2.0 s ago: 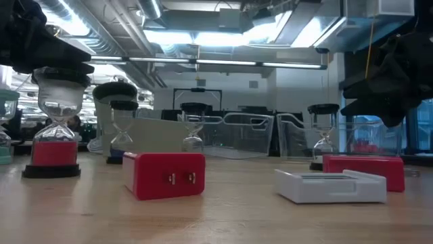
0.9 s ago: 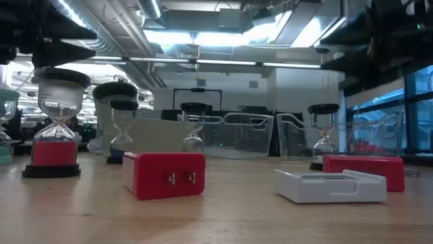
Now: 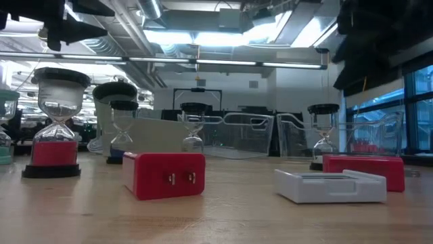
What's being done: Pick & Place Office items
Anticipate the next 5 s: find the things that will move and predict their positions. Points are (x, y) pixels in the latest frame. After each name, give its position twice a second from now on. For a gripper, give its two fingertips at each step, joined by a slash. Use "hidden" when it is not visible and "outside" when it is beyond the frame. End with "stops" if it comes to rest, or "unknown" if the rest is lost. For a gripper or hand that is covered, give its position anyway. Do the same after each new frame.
hourglass with cream sand: (324, 138) (324, 138) (324, 138) (323, 137) (321, 137) (309, 110) (265, 140) (250, 151) (246, 152) stops
robot's right gripper: (334, 65)/(335, 88) (344, 101)/(328, 106) (327, 123)/(316, 124) (322, 126)/(315, 128) (322, 122)/(315, 126) (310, 101)/(306, 106) (302, 74)/(301, 76) (295, 72)/(290, 78) (273, 122)/(263, 125) (264, 157)/(256, 155) (263, 166)/(256, 164)

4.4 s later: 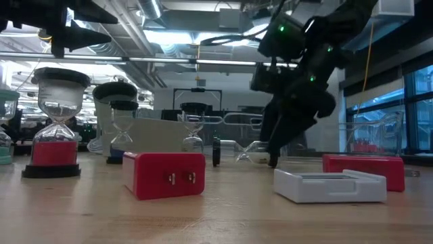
hourglass with cream sand: (246, 152) (246, 152) (246, 152) (248, 147) (259, 118) (281, 93) (308, 107) (334, 121) (347, 123) (351, 124) (353, 125)
empty clear plastic bin: (227, 136) (227, 136) (227, 136) (227, 136) (227, 136) (227, 136) (227, 136) (227, 136) (227, 136) (221, 135) (217, 135)
robot's left gripper: (112, 39)/(118, 21) (112, 39)/(118, 22) (112, 39)/(118, 22) (112, 39)/(118, 22) (112, 39)/(118, 22) (112, 39)/(118, 22) (112, 39)/(118, 22) (112, 41)/(118, 24) (112, 42)/(118, 26) (111, 47)/(118, 33) (111, 47)/(118, 33)
robot's right gripper: (268, 152)/(260, 152) (263, 165)/(256, 164) (265, 168)/(260, 167) (267, 167)/(263, 166) (271, 130)/(267, 134) (301, 83)/(300, 87) (335, 101)/(340, 103) (349, 114)/(358, 117) (359, 113)/(365, 114) (365, 119)/(369, 120) (366, 117)/(370, 119)

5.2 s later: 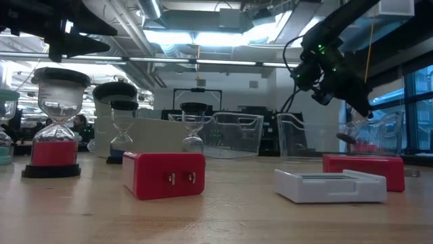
hourglass with cream sand: (354, 124) (358, 126) (361, 132) (358, 135) (353, 138) (349, 139) (355, 134) (360, 135) (366, 136) (372, 137) (378, 138)
robot's right gripper: (366, 116)/(371, 117) (365, 116)/(375, 118) (366, 123)/(377, 124) (363, 127)/(374, 127) (358, 129)/(369, 129) (357, 136)/(368, 136) (367, 126)/(377, 127) (368, 126)/(378, 126) (363, 129)/(373, 129) (361, 130)/(371, 131) (337, 111)/(347, 113)

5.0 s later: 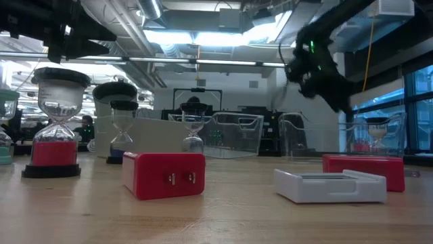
hourglass with blue sand: (122, 133) (122, 133) (122, 133) (122, 133) (122, 133) (122, 133) (121, 133) (123, 131) (158, 76) hidden hidden
robot's left gripper: (110, 50)/(117, 38) (111, 49)/(117, 36) (120, 20)/(121, 4) (146, 48)/(151, 38) (141, 95)/(148, 86) (137, 101)/(130, 96) (132, 114)/(122, 114) (131, 114)/(125, 113) (159, 63)/(161, 57) outside outside
robot's right gripper: (337, 111)/(347, 113) (301, 48)/(307, 57) (304, 34)/(305, 49) (306, 29)/(307, 43) (308, 27)/(308, 42) (309, 28)/(308, 42) (309, 28)/(308, 42) (309, 28)/(308, 42) (308, 27)/(307, 41) (282, 25)/(283, 34) (275, 18)/(276, 25)

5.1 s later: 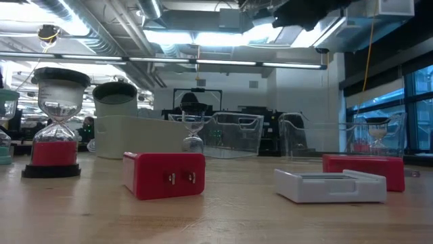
robot's right gripper: (274, 17)/(272, 27) outside outside outside outside outside outside outside outside outside outside

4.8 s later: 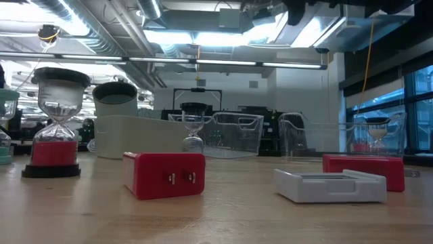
hourglass with blue sand: hidden hidden (334, 91) (331, 110) (329, 129) (323, 138) (318, 139) stops
robot's right gripper: outside (280, 27)/(282, 40) (335, 80)/(344, 83) (337, 116)/(345, 113) (330, 127)/(337, 124) (318, 127)/(327, 124) (313, 126)/(322, 125) (312, 124)/(323, 122) (303, 74)/(315, 78) (268, 43)/(269, 58) (238, 37)/(232, 56)

